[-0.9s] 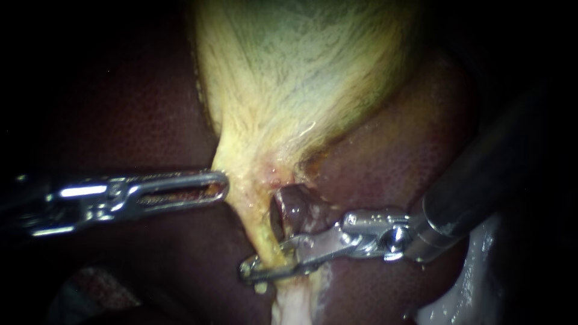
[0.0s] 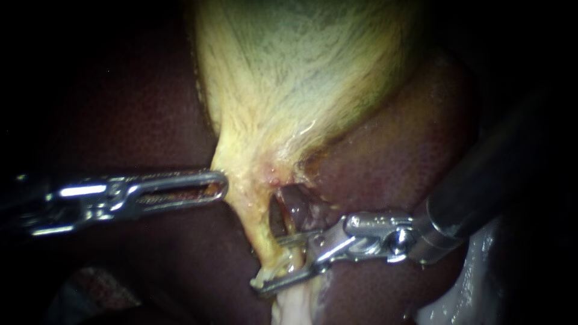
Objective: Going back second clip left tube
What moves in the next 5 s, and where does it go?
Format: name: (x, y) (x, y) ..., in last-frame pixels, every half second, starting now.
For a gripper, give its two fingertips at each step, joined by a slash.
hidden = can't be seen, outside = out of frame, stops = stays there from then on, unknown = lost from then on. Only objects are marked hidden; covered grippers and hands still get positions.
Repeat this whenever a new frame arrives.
white surgical clip: (275, 269) (280, 265) (256, 274) (256, 275) (261, 275) (273, 272) (246, 282) (257, 270) (267, 260) stops
white surgical clip: (278, 276) (283, 272) (260, 280) (260, 281) (265, 282) (275, 278) (250, 287) (261, 277) (269, 268) stops
right gripper: (256, 249)/(256, 290) (256, 236)/(264, 285) (232, 243)/(237, 292) (229, 243)/(237, 293) (232, 246)/(244, 295) (246, 242)/(260, 292) (214, 251)/(226, 302) (225, 244)/(233, 293) (244, 235)/(249, 282) (292, 213)/(296, 264) (327, 189)/(331, 245)

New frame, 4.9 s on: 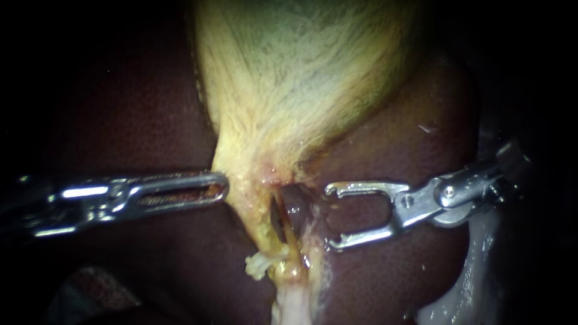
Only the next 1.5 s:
left gripper: (228, 184)/(227, 190) (244, 184)/(243, 190) (260, 184)/(258, 190) (273, 184)/(271, 190)
right gripper: (326, 190)/(330, 246) (331, 188)/(335, 245) (336, 186)/(341, 244) (340, 185)/(346, 243)

